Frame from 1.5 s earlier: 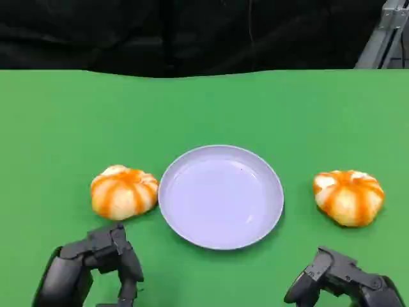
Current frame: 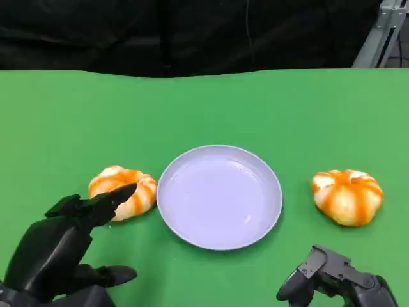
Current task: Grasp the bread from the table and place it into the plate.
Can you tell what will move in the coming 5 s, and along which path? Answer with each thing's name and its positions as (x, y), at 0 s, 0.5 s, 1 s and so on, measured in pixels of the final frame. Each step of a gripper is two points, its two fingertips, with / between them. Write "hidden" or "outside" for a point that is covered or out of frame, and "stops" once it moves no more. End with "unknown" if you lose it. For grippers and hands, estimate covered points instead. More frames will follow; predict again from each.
orange-striped round bread: (124, 193) (124, 193) (124, 193) (124, 191) (112, 178) (157, 175) (207, 186) (221, 198) (228, 214) stops
left gripper: (135, 274)/(135, 185) (129, 233)/(139, 162) (122, 225)/(133, 176) (119, 217)/(133, 183) (109, 206)/(120, 172) (153, 205)/(162, 168) (203, 216)/(212, 178) (215, 224)/(227, 183) (210, 232)/(231, 181) (204, 223)/(232, 167) (193, 221)/(204, 155)
right gripper: (298, 306)/(278, 297) (295, 306)/(276, 292) (293, 306)/(272, 295) stops

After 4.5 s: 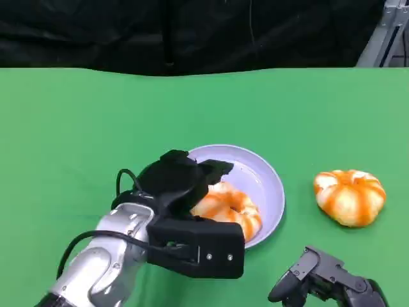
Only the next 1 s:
left gripper: (204, 223)/(232, 167) (193, 221)/(204, 155) (148, 254)/(162, 217)
right gripper: (291, 306)/(270, 299) (291, 306)/(270, 297) (297, 306)/(277, 294)

